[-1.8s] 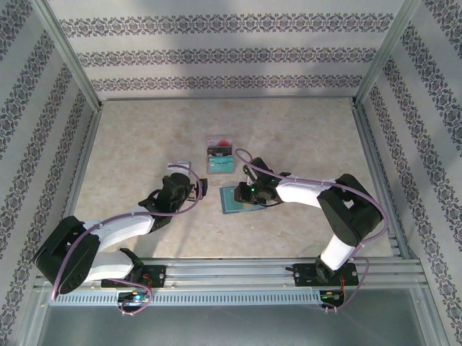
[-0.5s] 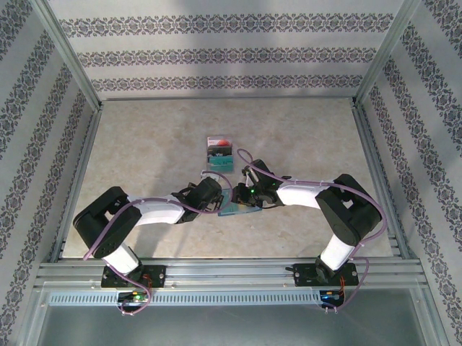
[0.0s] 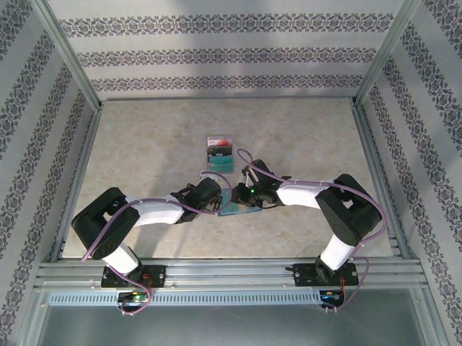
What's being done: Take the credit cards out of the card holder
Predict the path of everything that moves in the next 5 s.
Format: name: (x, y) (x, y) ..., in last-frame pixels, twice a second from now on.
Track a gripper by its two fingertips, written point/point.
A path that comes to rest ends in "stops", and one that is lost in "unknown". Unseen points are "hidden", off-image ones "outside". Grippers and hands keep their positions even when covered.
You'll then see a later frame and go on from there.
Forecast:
robot's left gripper: (199, 189)/(217, 197) (198, 188)/(219, 196) (198, 187)/(219, 196) (198, 187)/(219, 196) (198, 187)/(219, 196) (197, 187)/(219, 196) (197, 187)/(219, 196) (197, 186)/(218, 196) (203, 181)/(225, 191) stops
robot's right gripper: (231, 198)/(236, 200) (232, 198)/(237, 199) (232, 197)/(236, 199) (231, 196)/(234, 197) (234, 196)/(236, 197) stops

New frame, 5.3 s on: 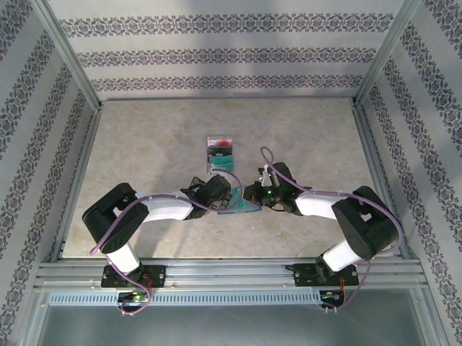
teal VIP card: (238, 197) (243, 194) (246, 190) (239, 190) (234, 189) (231, 182) (228, 174) (228, 167) (227, 163) (230, 168) (227, 179)
robot's left gripper: (203, 183)/(225, 194) (204, 178)/(226, 189) (200, 159)/(223, 171) (219, 174)/(233, 188) (230, 184)/(234, 190) (234, 186)/(234, 186) (227, 172)/(227, 172) (226, 165)/(226, 165) (225, 162)/(225, 162) (211, 145)/(220, 157) (217, 154)/(223, 166)
robot's right gripper: (242, 195)/(242, 195) (251, 193)/(251, 193) (250, 186)/(250, 186) (242, 188)/(242, 188) (236, 187)/(237, 187) (235, 184)/(238, 182) (243, 184)/(249, 180) (233, 178)/(238, 174) (231, 173)/(231, 173) (237, 176)/(237, 176) (234, 189)/(234, 189)

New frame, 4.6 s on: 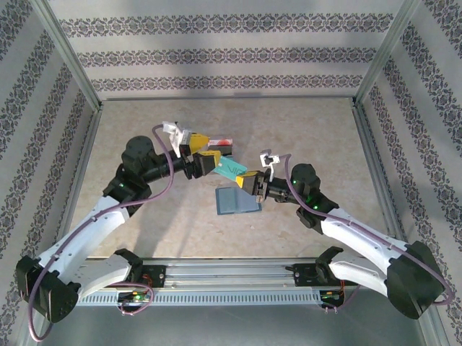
teal VIP card: (230, 169) (227, 181) (224, 189) (223, 191) (223, 182) (222, 166) (222, 162) stops
robot's left gripper: (209, 140)/(219, 153) (219, 159)/(223, 170) (223, 175)/(225, 187) (225, 185)/(225, 187) (224, 185)/(224, 185) (223, 165)/(223, 165) (225, 155)/(225, 155) stops
robot's right gripper: (237, 178)/(237, 178) (234, 191)/(234, 191) (231, 194)/(231, 194) (231, 196)/(231, 196) (230, 199)/(238, 186) (240, 182)/(258, 174) (248, 179)/(269, 177) stops

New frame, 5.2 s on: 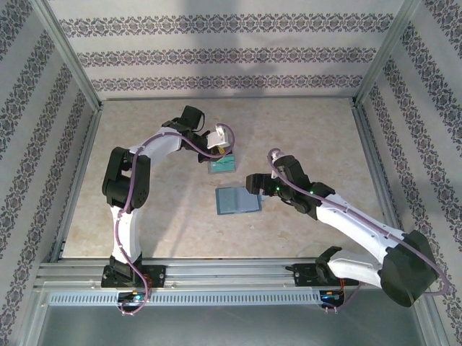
robot's left gripper: (225, 153)/(225, 155) (215, 137)/(222, 159) (181, 140)/(203, 154) (169, 149)/(194, 157) (162, 152)/(188, 157) (162, 153)/(187, 158) (162, 153)/(187, 158) (162, 152)/(187, 156) (162, 151)/(187, 156) (163, 151)/(188, 157) (169, 155)/(194, 162)
robot's right gripper: (249, 180)/(270, 179) (241, 184)/(259, 182) (226, 195)/(242, 191) (223, 199)/(238, 195) (221, 201)/(239, 196) (221, 202)/(238, 197) (226, 199)/(237, 196) (234, 196)/(245, 193) (240, 193)/(250, 190) (249, 195)/(258, 192) (250, 197)/(257, 196)

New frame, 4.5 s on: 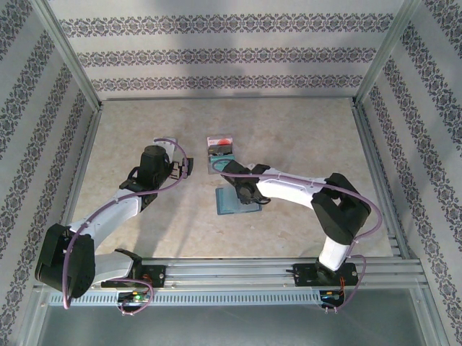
robot's left gripper: (163, 151)/(189, 157) (168, 155)/(194, 162) (161, 156)/(188, 161) (161, 157)/(188, 161) (161, 157)/(187, 161) (165, 156)/(192, 162) (195, 172)/(217, 186) (200, 178)/(220, 193) (198, 180)/(219, 194) stops
robot's right gripper: (249, 195)/(258, 192) (250, 197)/(256, 196) (225, 202)/(236, 198) (222, 206)/(233, 202) (230, 200)/(240, 197) (243, 198)/(253, 195) (254, 199)/(264, 198) (264, 192)/(273, 192) (244, 195)/(252, 195) (234, 196)/(239, 197) (233, 199)/(237, 200)

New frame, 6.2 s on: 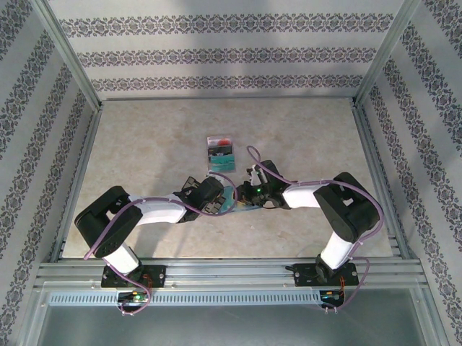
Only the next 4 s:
teal VIP card: (227, 199) (228, 198) (228, 197) (229, 196) (230, 196) (231, 197) (231, 197) (230, 197) (236, 195)
robot's right gripper: (232, 196)/(233, 197) (233, 193)/(234, 193) (232, 191)/(234, 192) (235, 191)/(236, 192) (237, 191)/(237, 191) (239, 192)/(240, 192) (238, 192)/(240, 193) (235, 194)/(236, 195) (245, 190)/(246, 190)

